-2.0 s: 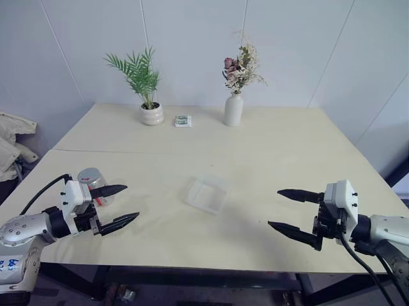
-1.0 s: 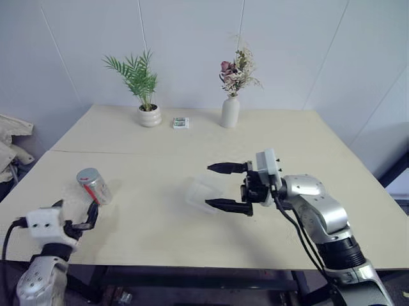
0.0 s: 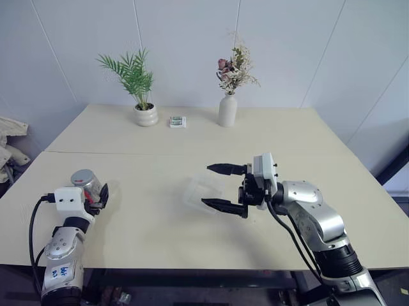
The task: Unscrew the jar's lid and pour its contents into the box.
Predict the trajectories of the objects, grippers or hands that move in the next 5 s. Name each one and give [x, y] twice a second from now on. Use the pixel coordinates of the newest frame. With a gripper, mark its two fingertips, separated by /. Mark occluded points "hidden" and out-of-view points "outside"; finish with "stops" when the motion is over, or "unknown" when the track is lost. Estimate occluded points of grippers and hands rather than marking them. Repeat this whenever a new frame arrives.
silver jar with red stripe: [90, 189] [111, 185] [153, 177] [175, 191] [180, 189] [180, 190] [186, 194] [193, 201] [193, 206] [191, 207] [189, 203]
gray lid with red mark: [82, 178] [107, 172] [149, 163] [173, 175] [177, 175] [178, 175] [184, 178] [192, 185] [192, 189] [190, 189] [188, 187]
left gripper: [75, 185]/[106, 183] [100, 179]/[121, 179] [150, 168]/[164, 175] [173, 182]/[183, 193] [177, 180]/[188, 193] [177, 180]/[189, 193] [184, 183]/[195, 198] [193, 188]/[203, 207] [192, 193]/[202, 213] [190, 194]/[201, 214] [189, 192]/[200, 210]
right gripper: [206, 167]/[201, 200] [203, 164]/[195, 195] [191, 157]/[178, 184] [181, 162]/[165, 185] [181, 164]/[163, 186] [179, 165]/[164, 184] [181, 169]/[174, 188] [183, 175]/[186, 200] [180, 179]/[187, 211] [178, 163]/[181, 196] [173, 170]/[171, 201]

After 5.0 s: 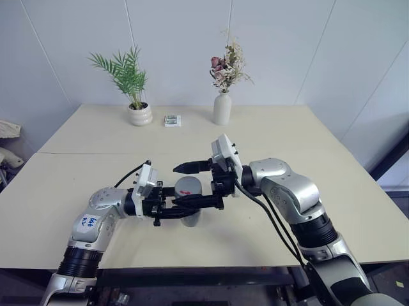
right gripper: [173, 170]/[171, 201] [176, 168]/[173, 196] [221, 157]/[215, 177] [215, 156]/[207, 178] [186, 159]/[177, 185] [176, 169]/[167, 196] [182, 167]/[173, 192] [194, 165]/[184, 189] [205, 163]/[196, 185] [207, 166]/[200, 188] [196, 169]/[191, 193]

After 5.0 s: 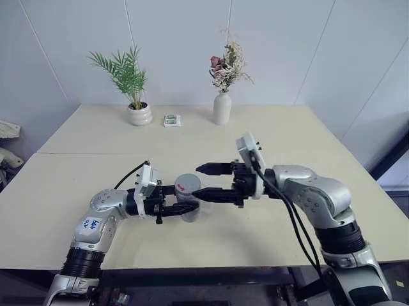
silver jar with red stripe: [189, 200] [189, 200] [189, 200] [183, 196] [178, 193] [175, 188] [174, 187] [163, 170] [161, 158] [181, 155] [195, 142]
gray lid with red mark: [188, 184] [188, 184] [188, 183] [226, 180] [265, 176] [293, 182] [292, 198] [281, 195] stops
left gripper: [188, 189]/[199, 205] [188, 189]/[199, 205] [188, 189]/[199, 205] [183, 187]/[195, 202] [178, 184]/[190, 199] [174, 180]/[187, 193] [174, 179]/[187, 192] [164, 163]/[174, 174] [161, 152]/[171, 163] [182, 150]/[191, 160] [199, 138]/[206, 140]
right gripper: [196, 169]/[191, 193] [181, 174]/[176, 200] [179, 175]/[174, 194] [220, 173]/[213, 187] [262, 171]/[251, 180] [295, 178]/[279, 182] [291, 182]/[272, 189] [284, 154]/[273, 178] [288, 155]/[283, 187] [283, 160]/[275, 188] [279, 155]/[268, 180]

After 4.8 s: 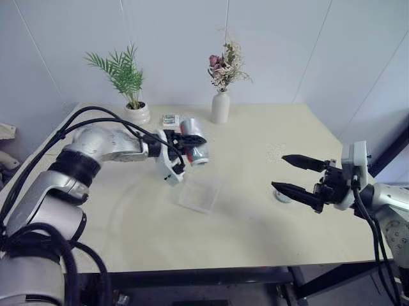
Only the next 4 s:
silver jar with red stripe: [195, 142] [196, 143] [197, 145] [161, 152] [127, 165] [92, 177] [88, 178] stops
left gripper: [199, 136]/[207, 141] [199, 141]/[204, 138] [199, 145]/[202, 135] [159, 155]/[167, 145] [120, 164]/[133, 158] [81, 173]/[100, 170] [68, 175]/[94, 174] [54, 179]/[86, 186] [56, 178]/[87, 193]
right gripper: [281, 157]/[271, 182] [275, 153]/[264, 177] [268, 149]/[257, 171] [257, 149]/[247, 173] [246, 149]/[238, 176] [235, 149]/[229, 179] [236, 152]/[230, 183] [243, 162]/[239, 192] [249, 166]/[245, 197]

